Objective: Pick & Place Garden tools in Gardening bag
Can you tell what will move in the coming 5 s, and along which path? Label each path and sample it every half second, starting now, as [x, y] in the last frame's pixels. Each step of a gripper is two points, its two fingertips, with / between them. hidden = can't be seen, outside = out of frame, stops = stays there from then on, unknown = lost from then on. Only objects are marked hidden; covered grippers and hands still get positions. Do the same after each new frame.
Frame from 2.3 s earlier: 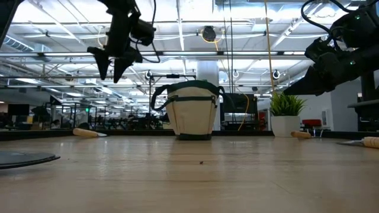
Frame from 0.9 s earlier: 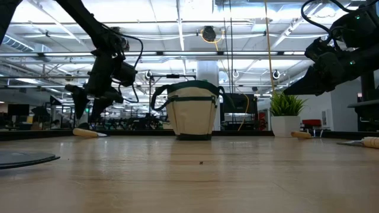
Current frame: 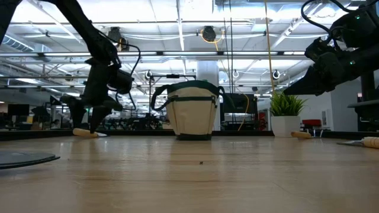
wooden-handled garden trowel: [90, 133] [90, 133] [91, 134] [93, 134] [89, 117] [82, 95] [79, 80] [90, 64] [119, 27] hidden hidden
robot's left gripper: [74, 130]/[89, 133] [71, 136]/[86, 138] [75, 137]/[82, 138] [76, 138]/[80, 138] [77, 122]/[81, 122] [75, 98]/[79, 98] [73, 84]/[77, 83] [88, 70]/[92, 68] [125, 36]/[127, 30] outside outside

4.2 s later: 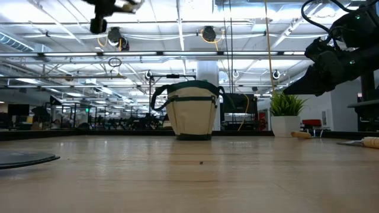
wooden-handled garden trowel: [133, 6] hidden hidden hidden hidden hidden hidden hidden hidden [162, 1] [169, 3]
robot's left gripper: [136, 12]/[137, 5] outside outside outside outside outside outside outside outside outside [172, 5]/[174, 2]
robot's right gripper: [284, 93]/[284, 93] [284, 93]/[284, 93] [284, 93]/[284, 93] [284, 93]/[284, 93] [284, 93]/[284, 93] [284, 94]/[284, 94] [284, 94]/[284, 94] [284, 93]/[284, 93] [275, 64]/[275, 64] [274, 37]/[273, 40] [272, 31]/[271, 40]

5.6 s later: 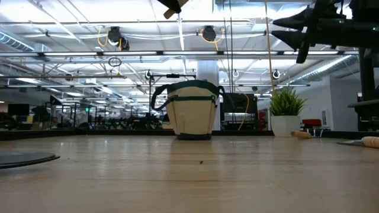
wooden-handled garden trowel: [178, 5] [179, 2] [180, 1] hidden hidden [207, 1] [211, 1] [217, 3] [223, 5] [226, 7] [230, 11]
robot's left gripper: [177, 13]/[179, 13] [176, 13]/[176, 16] [178, 1]/[177, 5] outside outside outside/[190, 2] [201, 4]/[198, 9] [209, 5]/[206, 10] [213, 4]/[209, 9] [215, 2]/[211, 7] [216, 1]/[212, 6]
robot's right gripper: [272, 24]/[270, 33] [257, 10]/[258, 19] [246, 1]/[248, 11] outside/[238, 1] outside outside/[208, 2] outside/[211, 18] [210, 1]/[212, 23] outside/[209, 22] [209, 2]/[209, 17] [210, 8]/[210, 13]

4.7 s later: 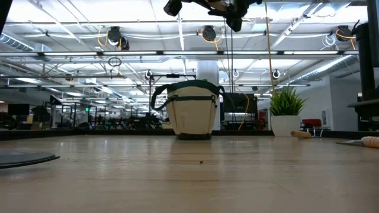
wooden-handled garden trowel: [227, 8] [231, 14] [229, 14] [228, 18] [231, 23] [237, 21] [239, 20] [238, 18] [235, 11] [230, 2] hidden
robot's left gripper: [215, 1]/[212, 6] [216, 1]/[212, 6] outside/[210, 8] outside/[190, 6] [156, 11]/[156, 17] [127, 23]/[130, 25] [116, 26]/[119, 26] [115, 45]/[119, 43] [123, 63]/[127, 60] [122, 70]/[127, 67] [125, 71]/[129, 69]
robot's right gripper: [209, 4]/[209, 14] [210, 8]/[210, 13] [209, 9]/[210, 13] [211, 15]/[212, 19] [216, 21]/[217, 24] [225, 18]/[225, 21] [228, 15]/[229, 18] [226, 8]/[227, 11] outside/[224, 2] outside outside

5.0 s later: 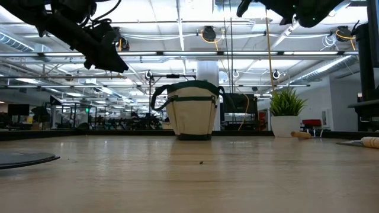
wooden-handled garden trowel: hidden hidden hidden hidden [208, 31] [200, 51] [192, 71] [192, 77] [191, 84] [190, 89] hidden
robot's left gripper: [125, 71]/[129, 69] [132, 75]/[136, 72] [135, 76]/[138, 73] [135, 76]/[138, 73] [134, 76]/[138, 73] [134, 76]/[138, 73] [135, 77]/[138, 73] stops
robot's right gripper: outside outside outside [215, 12]/[216, 15] [200, 24]/[201, 27] [189, 47]/[190, 49] [186, 63]/[187, 65] [185, 74]/[186, 76] [181, 80]/[182, 82] [181, 81]/[183, 84] [181, 83]/[183, 85]

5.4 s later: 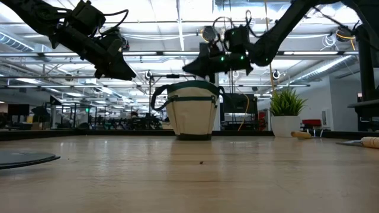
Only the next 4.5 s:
robot's left gripper: [133, 79]/[136, 76] [134, 79]/[137, 75] [137, 75]/[140, 71] [138, 73]/[141, 69] [137, 74]/[140, 70] [137, 74]/[140, 70] [137, 74]/[140, 70] [137, 74]/[140, 70] [135, 77]/[138, 73] [135, 78]/[138, 73]
robot's right gripper: [183, 67]/[184, 68] [202, 37]/[202, 37] [230, 29]/[230, 29] [261, 52]/[261, 52] [290, 67]/[290, 67] [298, 82]/[298, 82] [304, 104]/[304, 104] [304, 112]/[302, 110] [303, 119]/[294, 115] [307, 129]/[294, 124]

